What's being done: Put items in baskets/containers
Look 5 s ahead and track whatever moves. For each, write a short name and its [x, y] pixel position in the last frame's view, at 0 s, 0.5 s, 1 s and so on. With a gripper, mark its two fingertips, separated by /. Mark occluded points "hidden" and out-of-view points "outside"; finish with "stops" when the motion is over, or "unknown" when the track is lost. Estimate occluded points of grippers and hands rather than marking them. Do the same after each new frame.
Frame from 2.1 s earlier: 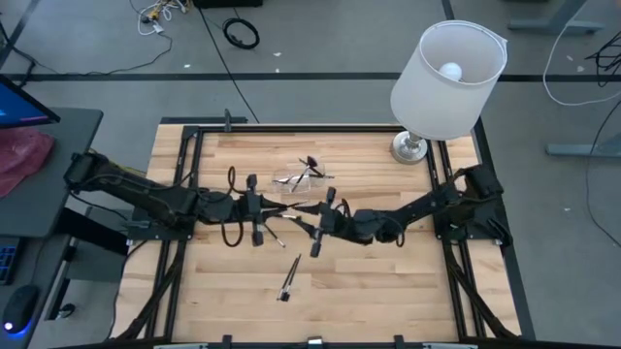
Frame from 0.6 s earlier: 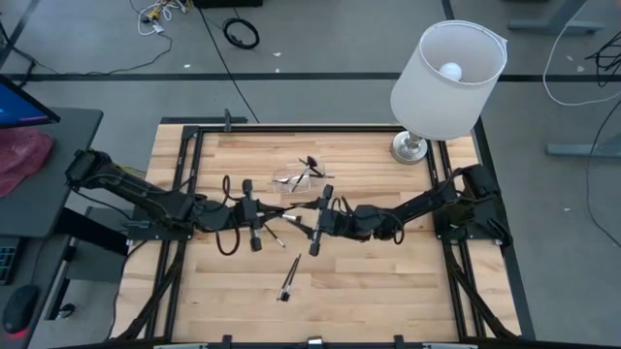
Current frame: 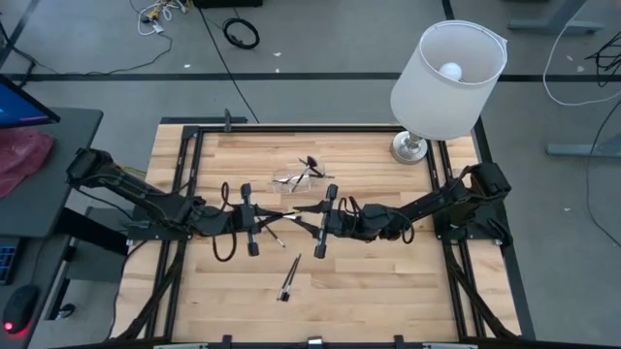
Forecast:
thin black makeup brush: [279, 215] [281, 218] [281, 221] [284, 200] [287, 177] [292, 165] [291, 170] [290, 176] [288, 180] stops
robot's left gripper: [282, 214]/[282, 215] [283, 216]/[283, 217] [283, 214]/[283, 219] [274, 194]/[278, 206] [261, 192]/[267, 205] [260, 191]/[265, 203] [260, 191]/[265, 203] [259, 192]/[265, 204] [259, 192]/[265, 205] [258, 198]/[263, 211] [260, 231]/[260, 244]
robot's right gripper: [291, 220]/[293, 209] [291, 218]/[292, 212] [291, 221]/[291, 219] [292, 214]/[292, 213] [294, 182]/[294, 182] [295, 168]/[295, 167] [296, 170]/[296, 170] [291, 175]/[292, 173] [285, 174]/[286, 169] [286, 198]/[287, 192] [293, 255]/[293, 244]

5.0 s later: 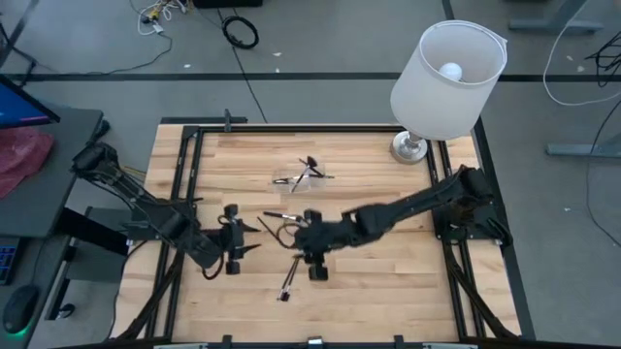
black eyebrow comb brush: [291, 278] [291, 277] [290, 276] [290, 269] [290, 262] [290, 262] [289, 262] [289, 262] [289, 262] [290, 257] [290, 252]
robot's left gripper: [260, 231]/[260, 244] [271, 248]/[271, 261] [270, 262]/[268, 274] [275, 272]/[273, 282] [282, 270]/[281, 278] [285, 272]/[281, 279] [286, 266]/[284, 273] [282, 273]/[278, 280] [279, 273]/[276, 278] [280, 271]/[279, 272] [293, 269]/[293, 270]
robot's right gripper: [293, 255]/[293, 244] [298, 271]/[297, 259] [295, 276]/[294, 265] [293, 259]/[293, 249] [294, 258]/[293, 247] [295, 278]/[294, 266] [294, 283]/[293, 272] [294, 285]/[293, 274] [294, 285]/[293, 274] [302, 283]/[302, 271] [306, 283]/[306, 272]

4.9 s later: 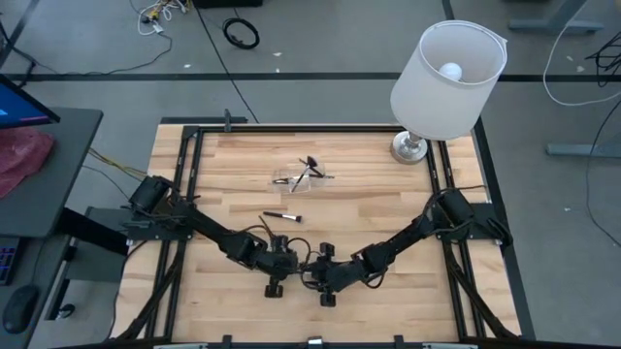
slim silver-tipped makeup brush: [294, 272] [298, 272] [299, 272] [299, 272] [299, 272] [299, 273] [299, 273] [306, 262] [298, 232] [291, 202] [283, 173]
robot's left gripper: [292, 270]/[292, 271] [293, 270]/[292, 271] [291, 272]/[291, 273] [293, 272]/[293, 274] [295, 271]/[295, 272] [298, 271]/[297, 274] [287, 253]/[287, 261] [262, 218]/[263, 223] [253, 221]/[254, 225] [249, 233]/[250, 237] [250, 233]/[251, 238]
robot's right gripper: [305, 283]/[305, 272] [306, 281]/[307, 270] [314, 279]/[314, 274] [315, 279]/[315, 271] [314, 277]/[314, 270] [314, 273]/[314, 272] [312, 275]/[312, 274] [308, 248]/[308, 247] [313, 176]/[312, 175] [309, 173]/[308, 172] [316, 168]/[315, 167]

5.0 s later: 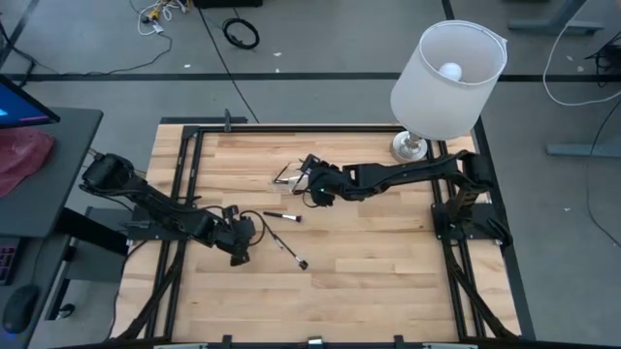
slim silver-tipped makeup brush: [283, 173] [285, 178] [287, 183] stops
black eyebrow comb brush: [290, 252] [290, 252] [290, 252] [290, 252] [290, 251] [290, 250] [292, 245] [293, 240] [292, 240] [296, 229] [304, 202]
robot's left gripper: [250, 233]/[251, 238] [251, 233]/[252, 238] [252, 234]/[253, 238] [256, 235]/[257, 239] [265, 238]/[265, 242] stops
robot's right gripper: [316, 168]/[315, 167] [312, 180]/[311, 180] [311, 178]/[307, 174] [296, 203]/[294, 196] [298, 260]/[298, 251] [293, 264]/[296, 251] [296, 251]/[300, 242] [298, 248]/[299, 244] [300, 246]/[302, 240] [300, 241]/[300, 241] [312, 185]/[312, 185]

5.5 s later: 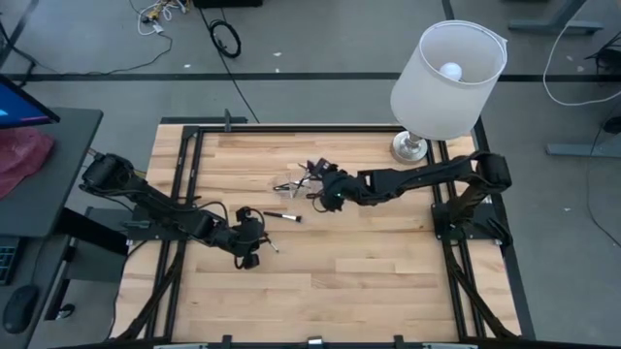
robot's right gripper: [322, 170]/[322, 170] [316, 177]/[316, 177] [310, 176]/[310, 176] [310, 181]/[306, 179] [303, 175]/[298, 173] [295, 228]/[294, 221] [279, 255]/[280, 243] [269, 248]/[272, 237] [273, 241]/[276, 231] stops

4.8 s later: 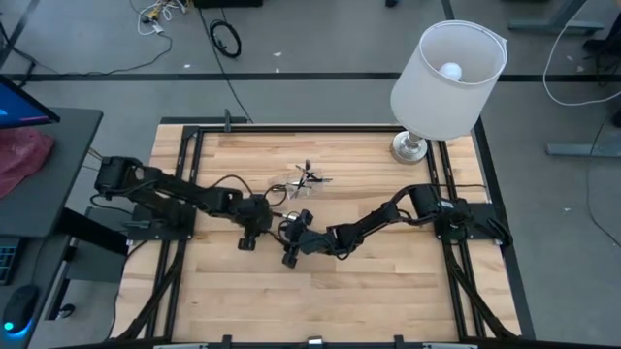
fine-tipped black makeup brush: [269, 233] [273, 233] [275, 235] [277, 238] [277, 238] [277, 238] [284, 220] [292, 198] [298, 180] stops
robot's left gripper: [264, 230]/[263, 234] [264, 235]/[264, 237] [264, 239]/[264, 240] [267, 241]/[267, 242] [270, 244]/[270, 244] [270, 244]/[270, 245] [265, 263]/[265, 263] [265, 262]/[265, 262] stops
robot's right gripper: [274, 238]/[278, 229] [279, 240]/[282, 230] [282, 239]/[285, 230] [288, 244]/[290, 235] [287, 244]/[288, 241] [287, 242]/[287, 242] [290, 229]/[290, 229] [309, 184]/[309, 184] [320, 173]/[320, 173] [312, 173]/[311, 173] [303, 177]/[302, 177]

